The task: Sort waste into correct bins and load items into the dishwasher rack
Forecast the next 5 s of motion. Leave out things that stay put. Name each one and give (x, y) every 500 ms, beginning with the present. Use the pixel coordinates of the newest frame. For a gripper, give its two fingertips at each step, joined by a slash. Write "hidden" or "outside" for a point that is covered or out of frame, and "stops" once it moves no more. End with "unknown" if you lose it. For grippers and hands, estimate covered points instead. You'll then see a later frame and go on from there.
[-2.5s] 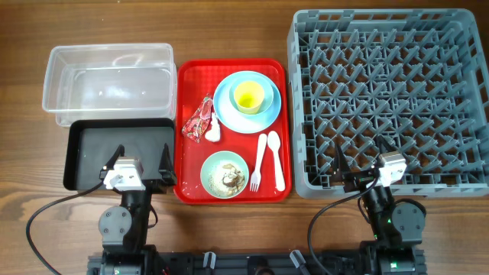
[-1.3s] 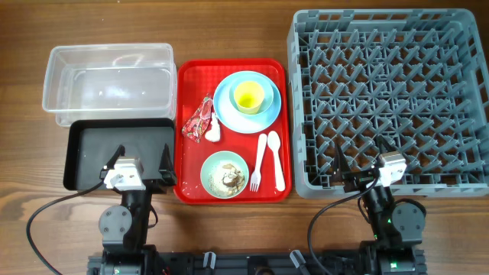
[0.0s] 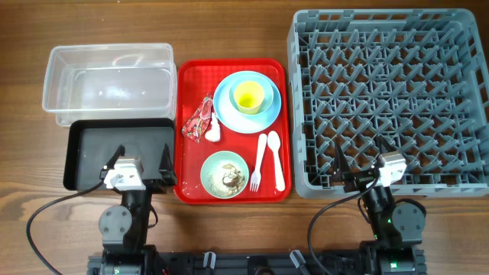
robot's left gripper: (123, 146)/(164, 145) (123, 146)/(164, 145) (123, 146)/(164, 145) (123, 146)/(164, 145) (123, 146)/(164, 145) (122, 133)/(168, 140) (131, 94)/(174, 95) (212, 118)/(214, 118) (211, 124)/(224, 123) (208, 128)/(221, 128) (216, 134)/(216, 134)

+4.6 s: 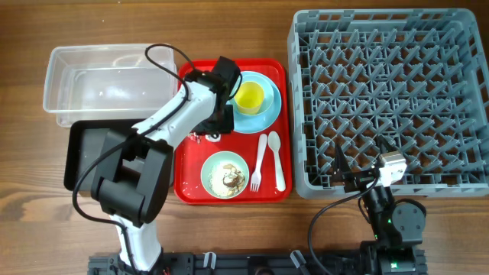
crumpled white napkin: (213, 129) (213, 129) hidden hidden hidden (110, 108) (110, 108) (110, 108) (110, 108) (110, 108) hidden
red candy wrapper: (198, 120) (198, 120) (198, 120) (198, 120) (198, 120) (198, 120) (198, 120) (200, 121) (201, 123) (173, 106) (131, 86)
robot's left gripper: (208, 131)/(221, 131) (216, 133)/(216, 133) (134, 67)/(138, 66) (142, 95)/(172, 82) (178, 114)/(212, 113) (184, 120)/(206, 119) (194, 109)/(212, 111) (191, 115)/(213, 119) (198, 118)/(210, 121) (186, 63)/(186, 63) (107, 65)/(127, 49)

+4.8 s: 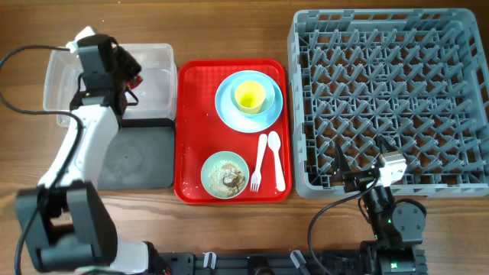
mint green bowl: (225, 175) (225, 175) (225, 175) (225, 173) (225, 172) (225, 171) (221, 167) (212, 154) (138, 140) (130, 133) (122, 125)
rice and food scraps: (227, 179) (227, 179) (227, 179) (227, 178) (227, 177) (228, 176) hidden (214, 159) (135, 145) (128, 151) (121, 156)
robot's left gripper: (119, 58)/(122, 56) (123, 84)/(137, 72) (231, 146)/(232, 145) (251, 168)/(261, 170) (247, 167)/(256, 169) (245, 171)/(248, 172) (246, 172)/(246, 172) (231, 149)/(231, 149) (135, 118)/(135, 118) (100, 115)/(100, 115) (107, 117)/(107, 117)

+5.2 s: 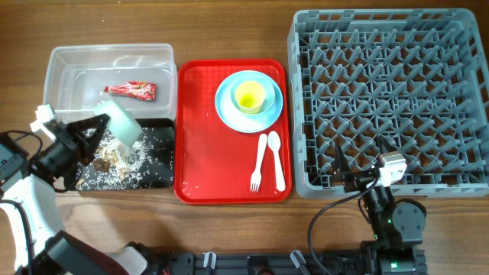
mint green bowl: (119, 122) (116, 120) (108, 121) (109, 121) (179, 126) (224, 143) (222, 152) (220, 150) stops
robot's left gripper: (108, 117)/(108, 117) (103, 117)/(103, 117) (94, 118)/(94, 118) (92, 119)/(92, 119) (167, 113)/(167, 113) (249, 142)/(249, 142) (230, 136)/(230, 136) (222, 145)/(239, 143) (92, 130)/(120, 99) (77, 136)/(102, 103) (77, 136)/(102, 103)
robot's right gripper: (338, 144)/(378, 137) (338, 144)/(378, 137) (338, 144)/(378, 137) (338, 144)/(378, 137) (338, 144)/(378, 137) (338, 144)/(378, 137) (338, 144)/(378, 137) (338, 144)/(378, 137) (338, 144)/(378, 137) (343, 143)/(386, 136) (314, 163)/(348, 137)

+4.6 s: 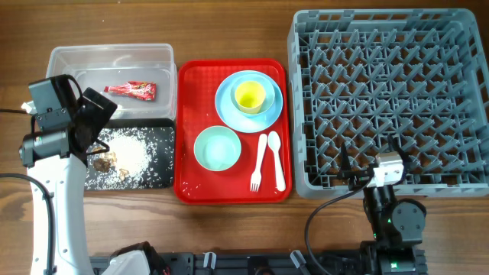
mint green bowl: (217, 148) (217, 148) (217, 148) (217, 148) (217, 148) (217, 148) (217, 148) (217, 148) (217, 148) (209, 148) (205, 147)
white plastic fork: (258, 163) (258, 163) (258, 163) (258, 163) (258, 163) (258, 163) (258, 163) (255, 163) (246, 163) stops
robot's right gripper: (344, 143)/(387, 136) (315, 164)/(347, 137) (342, 118)/(378, 121) (258, 122)/(258, 122) (251, 144)/(255, 144) (259, 157)/(264, 159) (256, 161)/(263, 164) (256, 163)/(258, 164) (251, 156)/(251, 156) (230, 156)/(231, 157) (238, 179)/(247, 181)

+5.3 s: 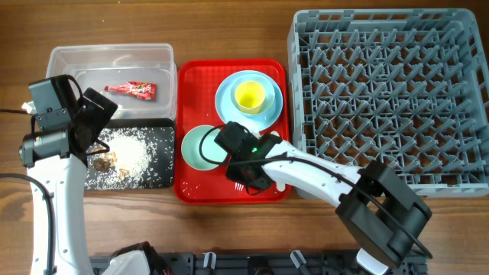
white plastic fork: (245, 163) (248, 164) hidden hidden hidden (303, 124) stops
white plastic spoon: (277, 160) (277, 160) (277, 160) (277, 160) (276, 160) (276, 160) (276, 160) (276, 160) (266, 164) (279, 140) (304, 99)
robot's right gripper: (235, 175)/(248, 179) (241, 176)/(243, 177) (296, 134)/(297, 134) (314, 125)/(326, 125) (254, 115)/(269, 119) (235, 141)/(247, 141) (253, 151)/(265, 151) (271, 155)/(284, 154) (260, 164)/(269, 161) (250, 137)/(252, 137) (306, 96)/(309, 96)

